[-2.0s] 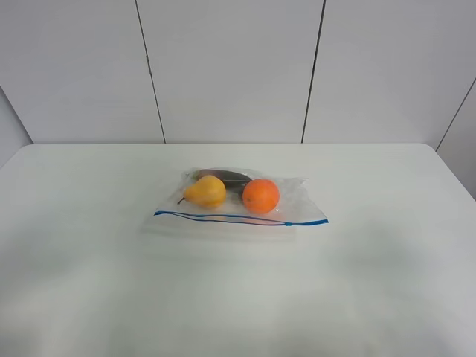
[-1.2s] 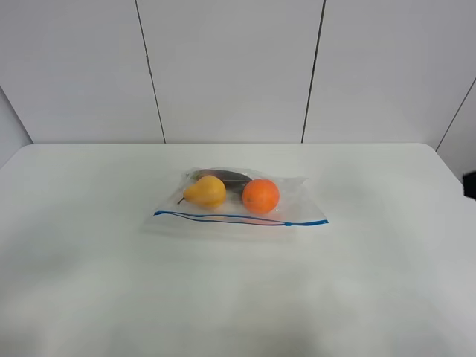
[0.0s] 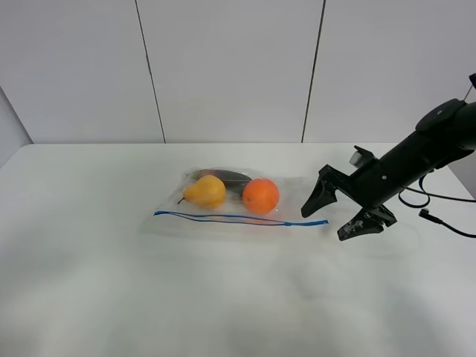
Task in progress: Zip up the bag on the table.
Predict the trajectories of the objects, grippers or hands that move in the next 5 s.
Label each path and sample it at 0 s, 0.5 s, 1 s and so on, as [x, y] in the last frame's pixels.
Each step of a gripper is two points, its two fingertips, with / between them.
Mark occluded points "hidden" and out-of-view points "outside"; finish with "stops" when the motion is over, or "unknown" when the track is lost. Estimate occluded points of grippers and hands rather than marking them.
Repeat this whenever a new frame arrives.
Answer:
clear zip bag with fruit: [240, 199] [240, 199] [240, 199] [240, 199] [239, 199] [240, 200] [234, 191] [224, 186] stops
right gripper: [303, 216]/[340, 239] [306, 209]/[328, 232] [306, 216]/[318, 230] [307, 219]/[316, 230] [309, 222]/[317, 233] [311, 224]/[314, 230] [305, 199]/[308, 205] [286, 187]/[290, 193] stops

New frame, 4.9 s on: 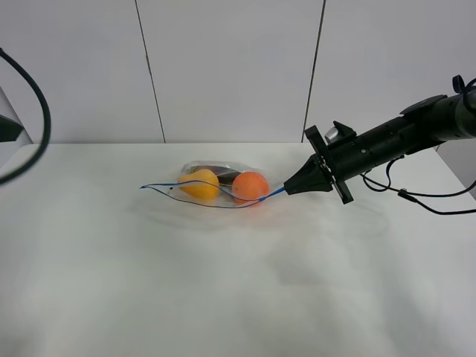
left gripper: outside outside [241, 195]/[231, 159] [271, 212]/[259, 184] [268, 202]/[263, 196] [265, 202]/[263, 199] [265, 201]/[263, 198] [265, 200]/[263, 197] [266, 197]/[264, 195] [266, 196]/[265, 193] [252, 190]/[251, 188]

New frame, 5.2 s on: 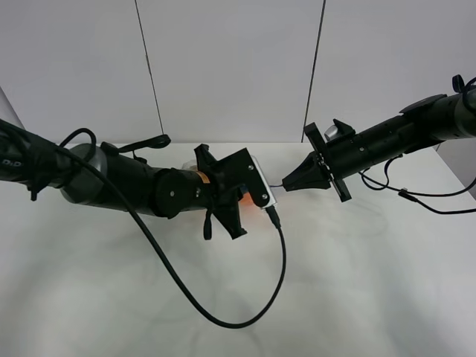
left gripper: [245, 187]/[244, 185] [202, 182]/[200, 179] [167, 173]/[165, 171] [157, 173]/[156, 170] [152, 177]/[149, 169] [131, 188]/[128, 175] [121, 196]/[96, 191] [104, 207]/[55, 211] [68, 243]/[24, 245] [31, 291]/[0, 290] outside

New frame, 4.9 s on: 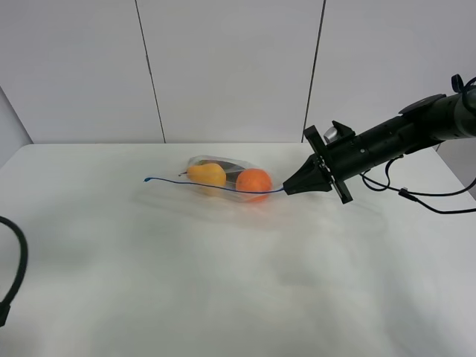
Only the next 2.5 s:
right gripper: [283, 186]/[287, 193] [282, 186]/[288, 193] [282, 183]/[305, 207] [335, 182]/[372, 192] [380, 194]/[430, 195] [421, 283]/[466, 285]

